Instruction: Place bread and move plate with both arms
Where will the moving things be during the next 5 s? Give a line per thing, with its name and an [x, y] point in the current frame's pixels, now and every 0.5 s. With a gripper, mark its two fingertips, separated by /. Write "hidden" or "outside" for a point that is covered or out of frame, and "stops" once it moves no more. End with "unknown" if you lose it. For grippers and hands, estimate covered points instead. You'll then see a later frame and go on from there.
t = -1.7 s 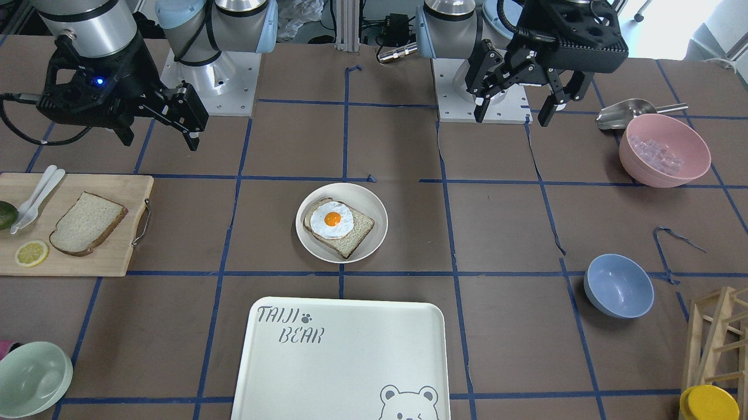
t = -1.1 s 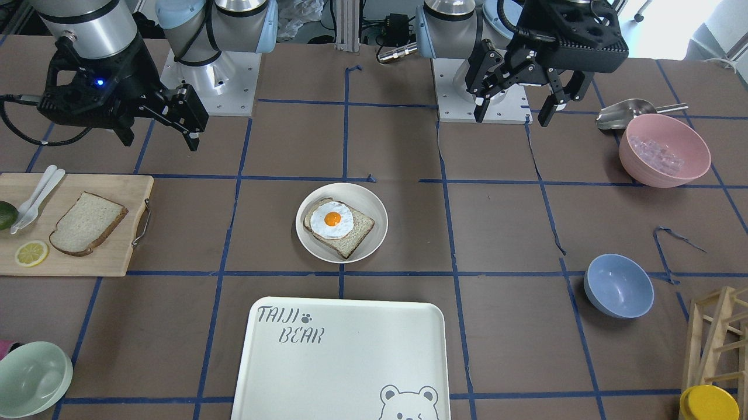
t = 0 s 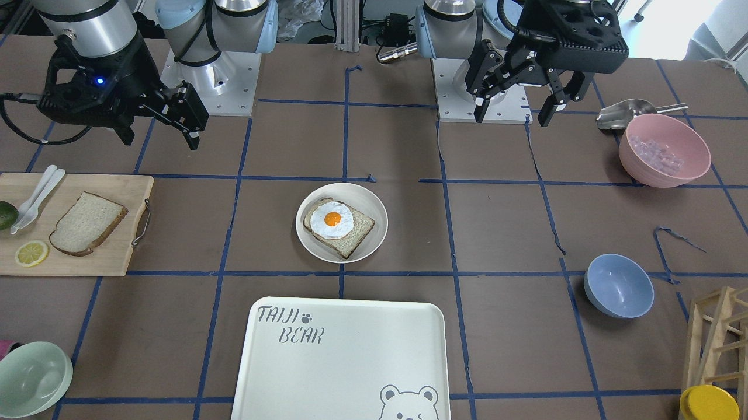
robot's right gripper: [194, 146]/[135, 142] [195, 145]/[136, 141] [195, 144]/[136, 140] [195, 144]/[136, 141] [196, 147]/[137, 143] [189, 158]/[131, 153] [174, 177]/[119, 169] [135, 206]/[90, 193] [121, 229]/[80, 215] [109, 234]/[82, 223] [104, 245]/[77, 235]

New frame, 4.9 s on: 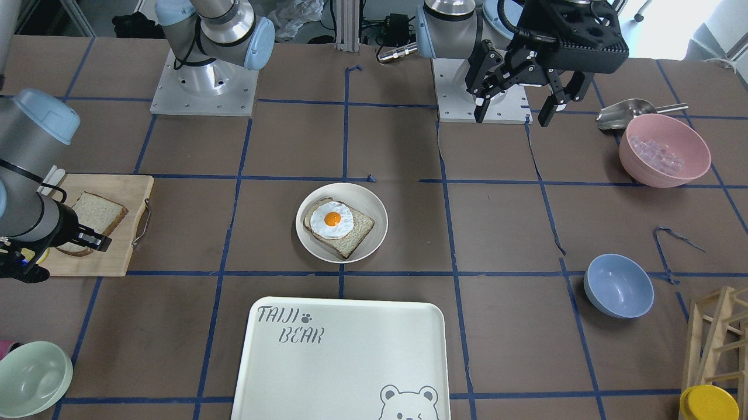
plain bread slice: [88, 223] [88, 223] [88, 223] [87, 223] [87, 223] [91, 217] [102, 203] [139, 193] [222, 182] [280, 182] [300, 193]
robot's right gripper: [105, 243]/[79, 233] [103, 249]/[78, 239] [106, 248]/[85, 240] [106, 245]/[88, 238] [99, 241]/[95, 240] [97, 227]/[95, 226] [101, 205]/[100, 205] [126, 190]/[125, 189] [226, 178]/[225, 178] [301, 175]/[301, 175] [323, 188]/[322, 187]

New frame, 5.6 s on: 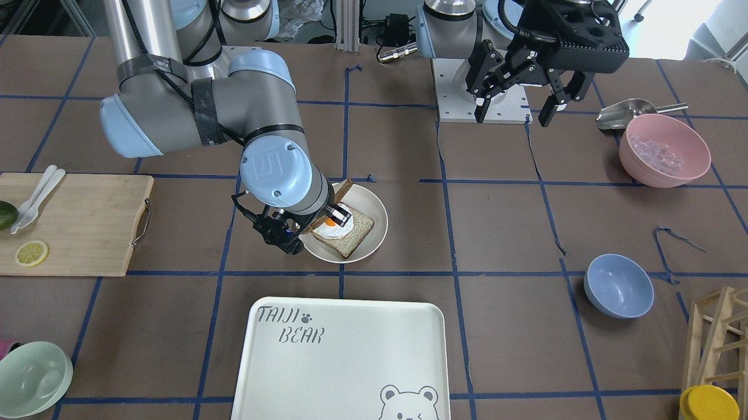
plain bread slice: [326, 208] [333, 217] [338, 224] stops
robot's left gripper: [539, 123]/[480, 120] [539, 123]/[480, 120] [538, 124]/[479, 120] [514, 146]/[460, 143] [476, 175]/[430, 177] [433, 210]/[391, 216] [419, 214]/[381, 223] [413, 208]/[377, 216] [403, 210]/[382, 215] [393, 215]/[380, 218] [388, 217]/[384, 218]
robot's right gripper: [327, 204]/[327, 204] [332, 227]/[331, 226] [340, 241]/[317, 225] [305, 235]/[259, 220] [233, 196]/[177, 191] [209, 174]/[149, 169] [215, 163]/[155, 159] [216, 161]/[156, 158] [214, 161]/[153, 159] stops

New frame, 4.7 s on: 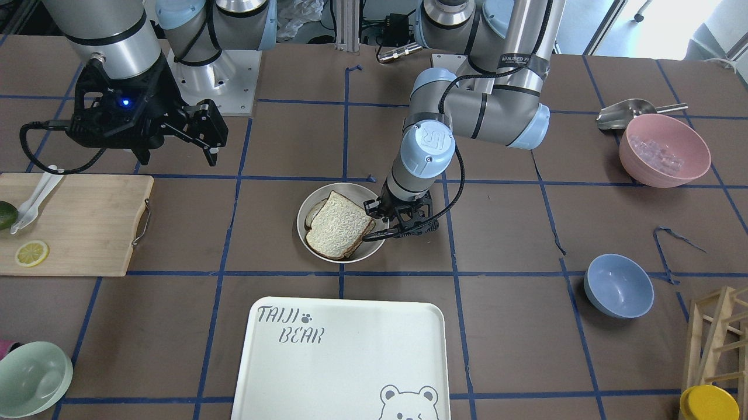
plain bread slice: [339, 225] [337, 230] [335, 235] [334, 248] [334, 269] [336, 309] [339, 355] [342, 379] [346, 381] stops
round white plate: [342, 223] [341, 227] [340, 230] [339, 242] [338, 264] [340, 303] [342, 348] [345, 371] [348, 372] stops
bread slice with fried egg: [340, 228] [339, 232] [337, 236] [336, 248] [335, 269] [335, 308] [337, 353] [339, 375] [342, 377] stops
robot's left gripper: [391, 216]/[381, 218] [388, 218]/[383, 219] [385, 218]/[383, 218] [379, 219]/[377, 219] [386, 246]/[385, 246] [391, 298]/[389, 298] [389, 345]/[387, 345] [402, 360]/[400, 360] [411, 360]/[397, 362] [433, 337]/[392, 344] [445, 262]/[397, 266]

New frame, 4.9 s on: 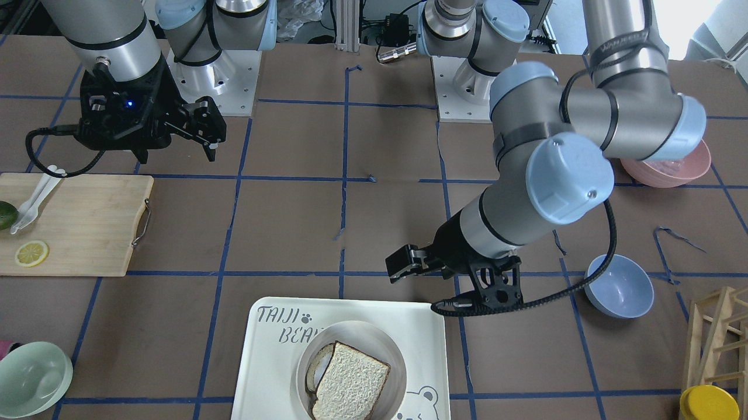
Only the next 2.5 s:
robot's left gripper: [442, 273]/[395, 278] [466, 181]/[414, 182] [494, 136]/[439, 137] [527, 134]/[467, 130] [540, 151]/[478, 149] [543, 152]/[481, 154]
robot's right gripper: [211, 157]/[149, 159] [210, 148]/[148, 150] [208, 146]/[146, 145] stops

